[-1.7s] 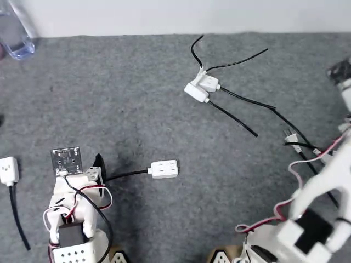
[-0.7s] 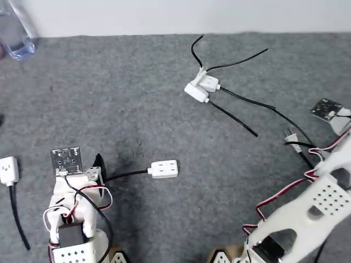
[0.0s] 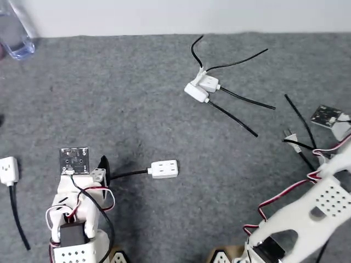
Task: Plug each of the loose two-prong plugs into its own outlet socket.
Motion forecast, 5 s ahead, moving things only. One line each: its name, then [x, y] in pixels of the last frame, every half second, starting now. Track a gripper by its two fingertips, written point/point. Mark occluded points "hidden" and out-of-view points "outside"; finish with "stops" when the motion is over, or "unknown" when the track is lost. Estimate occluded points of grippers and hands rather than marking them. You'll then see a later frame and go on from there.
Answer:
white two-prong plug with curved black cord: [318, 153] [316, 152] [307, 157] [298, 166] [297, 169] [296, 169] [296, 168] [305, 168] [312, 163] [301, 143] [284, 132]
white two-prong plug with straight black cord: [312, 169] [312, 170] [302, 171] [293, 174] [290, 175] [291, 175] [292, 175] [294, 174] stops
white two-prong plug with black cord: [309, 135] [309, 135] [297, 145] [283, 156] [280, 160] [283, 159] [285, 159] [284, 163] [284, 167] stops
right gripper: [333, 157]/[328, 166] [333, 159]/[328, 166] [324, 168]/[320, 174] [318, 177]/[314, 183] [318, 179]/[313, 185] [317, 179]/[313, 185] [318, 179]/[314, 185] [325, 178]/[321, 184] [331, 173]/[326, 179] [318, 146]/[313, 153] [308, 119]/[301, 128]

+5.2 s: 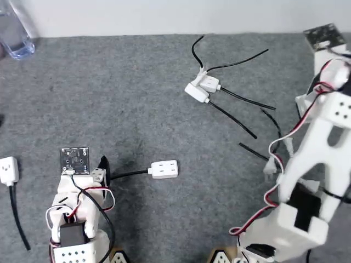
white two-prong plug with curved black cord: [273, 142] [272, 142] [272, 142] [271, 141] [258, 137] [235, 126] [234, 125] [235, 126] stops
left gripper: [84, 159]/[104, 156] [84, 160]/[105, 157] [84, 160]/[105, 157] [84, 160]/[105, 157] [90, 159]/[110, 157] stops
right gripper: [314, 111]/[304, 121] [294, 139]/[284, 150] [278, 153]/[269, 163] [271, 151]/[265, 158] [249, 148]/[243, 155] [228, 140]/[224, 146] [231, 140]/[227, 146] [229, 140]/[225, 146] [226, 140]/[223, 146] [227, 137]/[224, 147] [230, 133]/[232, 149]

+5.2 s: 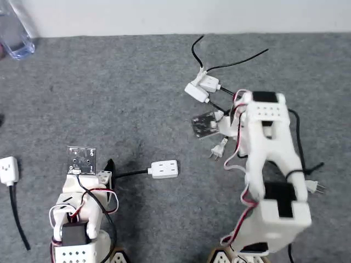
white two-prong plug with curved black cord: [236, 128] [236, 128] [236, 128] [236, 128] [238, 129] [242, 132] [247, 136] [254, 141] [256, 147] [254, 151] [254, 155]
right gripper: [230, 131]/[237, 150] [222, 133]/[233, 149] [217, 137]/[230, 151] [214, 140]/[227, 154] [214, 143]/[227, 155] [219, 147]/[227, 159] [222, 146]/[226, 161] [223, 144]/[226, 160] [225, 146]/[227, 161] [228, 150]/[231, 164] [231, 153]/[233, 167]

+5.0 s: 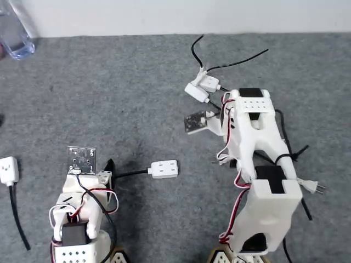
white two-prong plug with curved black cord: [254, 155] [254, 155] [254, 155] [253, 155] [253, 155] [253, 155] [253, 155] [253, 156] [253, 157] [253, 159] [239, 158]
left gripper: [90, 160]/[111, 159] [90, 160]/[111, 159] [90, 160]/[111, 159] [90, 160]/[111, 159] [90, 160]/[111, 159] [90, 160]/[111, 159] [90, 160]/[111, 159] [90, 161]/[111, 160] [90, 161]/[111, 160] [90, 161]/[111, 160] [94, 152]/[114, 151]
right gripper: [231, 153]/[233, 167] [230, 157]/[234, 174] [227, 157]/[231, 174] [225, 156]/[229, 173] [223, 157]/[227, 175] [223, 157]/[226, 175] [222, 157]/[226, 174] [222, 157]/[225, 173] [222, 157]/[224, 171] [223, 158]/[223, 169] [208, 158]/[208, 169]

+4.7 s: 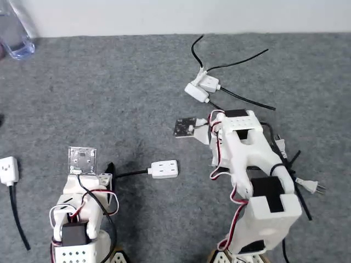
white two-prong plug with curved black cord: [252, 159] [229, 158] [220, 158] [202, 157] [189, 155] hidden hidden hidden hidden hidden hidden
left gripper: [92, 163]/[112, 162] [96, 145]/[116, 143] [112, 132]/[131, 129] [129, 133]/[146, 132] [132, 133]/[149, 134] [132, 134]/[148, 135] [131, 134]/[147, 136] [130, 135]/[146, 137] stops
right gripper: [222, 158]/[222, 168] [199, 159]/[198, 169] [190, 160]/[189, 171] [175, 150]/[173, 161] [161, 146]/[159, 157] [157, 148]/[155, 160] [155, 152]/[153, 164] stops

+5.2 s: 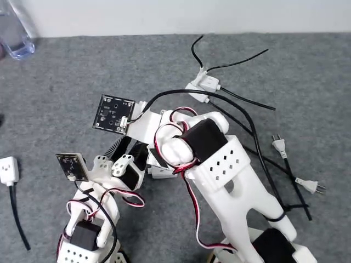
white two-prong plug with curved black cord: hidden hidden hidden hidden [207, 134] [198, 134] [195, 138] [195, 141] [195, 143] [194, 147] [191, 151]
left gripper: [128, 133]/[144, 135] [120, 130]/[137, 132] [109, 132]/[126, 132] [88, 152]/[106, 148] [76, 165]/[93, 158] stops
right gripper: [155, 155]/[152, 166] [156, 152]/[154, 164] [159, 150]/[157, 161] [171, 147]/[171, 158] [177, 147]/[179, 158] [175, 151]/[178, 161] [173, 152]/[177, 162] [173, 154]/[177, 164] [173, 157]/[177, 167] [173, 160]/[176, 171] [170, 163]/[173, 174]

